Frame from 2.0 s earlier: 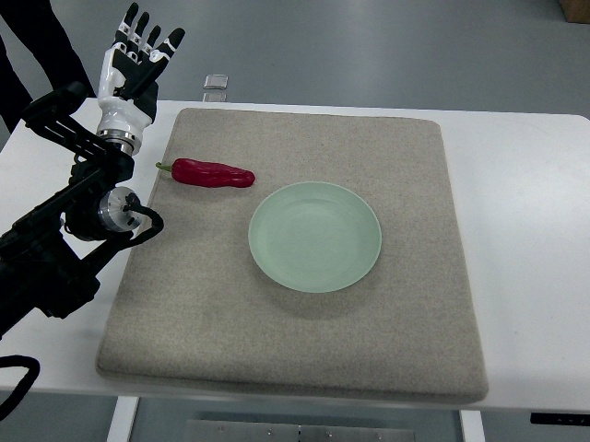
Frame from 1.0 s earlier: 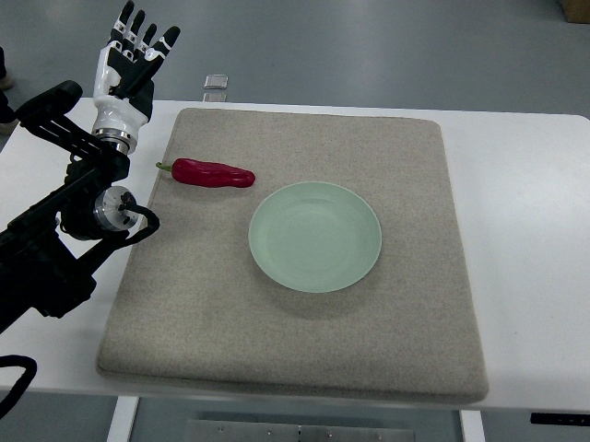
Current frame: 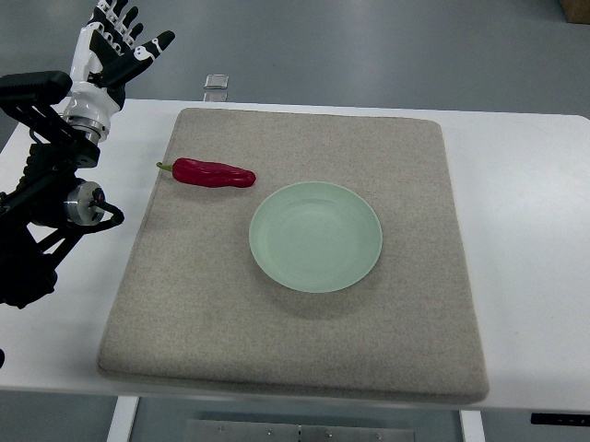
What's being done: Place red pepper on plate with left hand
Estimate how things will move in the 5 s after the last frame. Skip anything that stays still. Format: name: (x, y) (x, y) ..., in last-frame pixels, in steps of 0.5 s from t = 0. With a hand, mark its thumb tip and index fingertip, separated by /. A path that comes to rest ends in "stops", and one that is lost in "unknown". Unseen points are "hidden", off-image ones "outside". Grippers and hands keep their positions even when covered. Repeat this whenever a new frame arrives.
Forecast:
black and white robot hand: (171, 35)/(120, 0) (189, 94)/(164, 5) (188, 139)/(192, 56) (180, 169)/(207, 92) (174, 178)/(206, 112) (179, 182)/(209, 126) (188, 191)/(219, 140) (196, 191)/(222, 151) (199, 190)/(222, 159) (200, 190)/(221, 163) (201, 189)/(220, 165)

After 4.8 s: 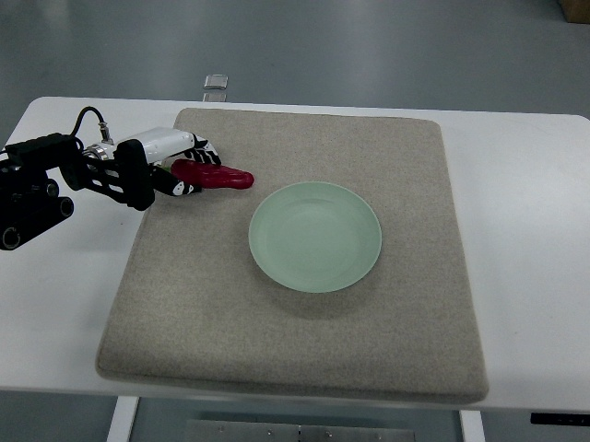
red pepper: (209, 175) (210, 175) (213, 174) (211, 168) (225, 159) (238, 151) (267, 160) (305, 182) (317, 203) (326, 223) (321, 220)
black and white robot hand: (200, 190)/(220, 164) (202, 189)/(220, 166) (205, 188)/(222, 165) (204, 180)/(220, 157) (218, 173)/(233, 149) (232, 166)/(247, 140) (259, 176)/(276, 150) (294, 197)/(315, 172) (305, 218)/(328, 194) (314, 237)/(338, 215) (309, 233)/(332, 213)

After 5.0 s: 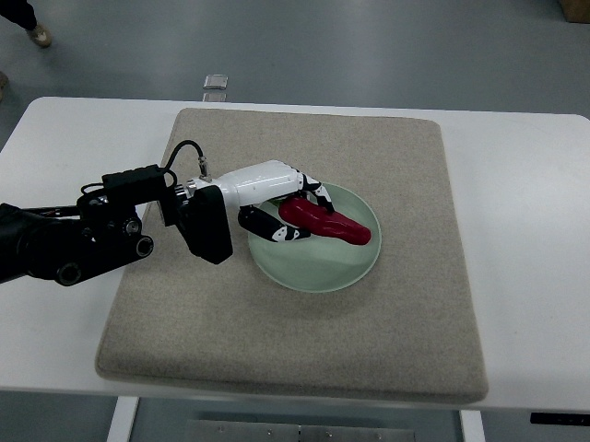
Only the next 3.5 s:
black and white robot hand: (309, 233)/(332, 213) (305, 239)/(328, 218) (310, 237)/(332, 216) (308, 230)/(337, 200) (300, 183)/(311, 123) (292, 135)/(285, 46) (259, 97)/(224, 19) (216, 87)/(166, 37)

